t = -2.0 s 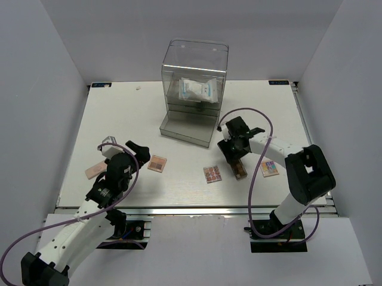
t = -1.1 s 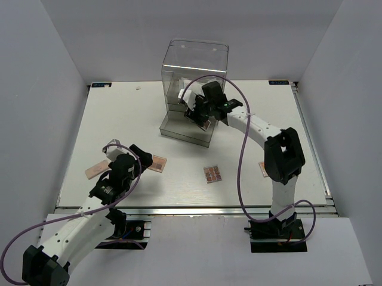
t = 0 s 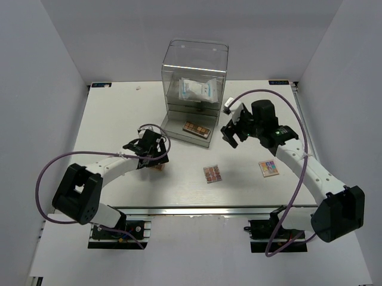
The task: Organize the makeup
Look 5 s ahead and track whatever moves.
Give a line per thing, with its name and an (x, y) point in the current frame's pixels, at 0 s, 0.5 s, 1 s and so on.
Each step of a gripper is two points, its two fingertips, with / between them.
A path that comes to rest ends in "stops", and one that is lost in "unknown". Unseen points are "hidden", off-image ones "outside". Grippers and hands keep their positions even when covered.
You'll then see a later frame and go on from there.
square peach eyeshadow palette: (157, 163) (156, 163) (160, 162) (168, 142) (176, 122) (175, 126) stops
robot's left gripper: (146, 164)/(164, 160) (148, 161)/(166, 165) (153, 158)/(167, 161) (163, 144)/(177, 143) (170, 118)/(184, 117) (168, 116)/(184, 115) (160, 123)/(175, 122) (134, 143)/(153, 136) (123, 160)/(140, 149) (122, 162)/(139, 151) (121, 167)/(137, 154)
robot's right gripper: (223, 137)/(234, 122) (229, 136)/(242, 122) (232, 137)/(245, 123) (237, 139)/(250, 126) (238, 142)/(251, 129) (237, 147)/(250, 134) (227, 166)/(236, 151) (212, 171)/(226, 161) (203, 171)/(218, 162) (204, 174)/(218, 167) (207, 172)/(218, 162)

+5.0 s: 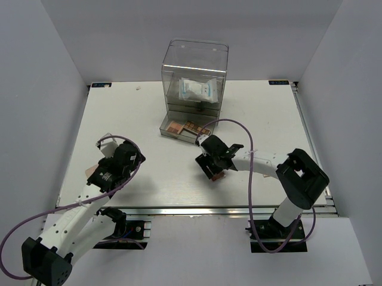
square rose eyeshadow palette: (215, 173) (199, 130) (201, 132) (197, 133) stops
long pink makeup case: (97, 169) (97, 169) (97, 169) hidden hidden (99, 169) (101, 167) (117, 158) (132, 150) (158, 127) (175, 122)
robot's left gripper: (121, 166)/(138, 154) (122, 169)/(137, 155) (121, 170)/(135, 155) (113, 175)/(123, 157) (108, 178)/(111, 159) (105, 176)/(102, 160) (105, 176)/(100, 163) (105, 172)/(102, 163) (125, 161)/(127, 151) (160, 132)/(164, 123) (176, 127)/(181, 117)
robot's right gripper: (208, 173)/(219, 164) (187, 130)/(197, 117) (192, 123)/(203, 112) (195, 125)/(205, 111) (213, 138)/(223, 124) (225, 136)/(237, 123) (228, 137)/(240, 124) (230, 137)/(242, 125) (233, 139)/(245, 126) (238, 141)/(252, 128) (241, 143)/(256, 131)

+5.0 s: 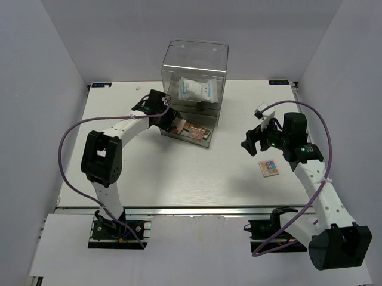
multicolored eyeshadow palette: (269, 168) (269, 168) (269, 168) (269, 168) (269, 167) (268, 161) (226, 132) (206, 119) (205, 126) (204, 128) hidden
robot's left gripper: (175, 127)/(180, 118) (178, 127)/(186, 111) (166, 129)/(176, 116) (156, 144)/(167, 133) (155, 144)/(166, 132) (152, 144)/(163, 132) (149, 149)/(161, 137) (147, 152)/(158, 140) (148, 154)/(159, 142) (150, 153)/(160, 142) (156, 148)/(156, 148)
robot's right gripper: (241, 143)/(255, 131) (246, 142)/(262, 133) (254, 155)/(272, 150) (259, 167)/(276, 162) (261, 167)/(276, 163) (258, 164)/(271, 157) (221, 135)/(228, 121) (199, 121)/(206, 108) (198, 123)/(207, 110) (197, 130)/(197, 127) (187, 140)/(187, 140)

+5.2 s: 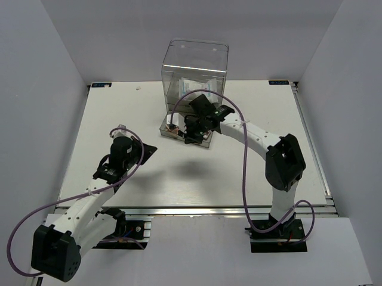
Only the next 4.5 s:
square peach eyeshadow palette: (175, 128) hidden hidden (178, 119) hidden hidden hidden hidden hidden hidden
long pink makeup case: (177, 122) hidden hidden (180, 114) hidden hidden hidden hidden hidden hidden
clear organizer drawer: (188, 128) (188, 128) (188, 127) (191, 118) (193, 110) stops
robot's left gripper: (155, 148)/(155, 148) (151, 150)/(151, 150) (149, 150)/(149, 150) (148, 150)/(148, 150) (148, 150)/(148, 150) (147, 149)/(147, 149) (142, 152)/(152, 143) (145, 150)/(158, 140) (150, 141)/(163, 134) (153, 137)/(165, 132)
robot's right gripper: (185, 143)/(185, 143) (185, 143)/(185, 143) (186, 145)/(187, 141) (188, 144)/(191, 131) (198, 135)/(202, 121) (200, 132)/(204, 116) (203, 138)/(208, 121) (223, 124)/(236, 111) (245, 127)/(263, 120) (249, 132)/(267, 127)

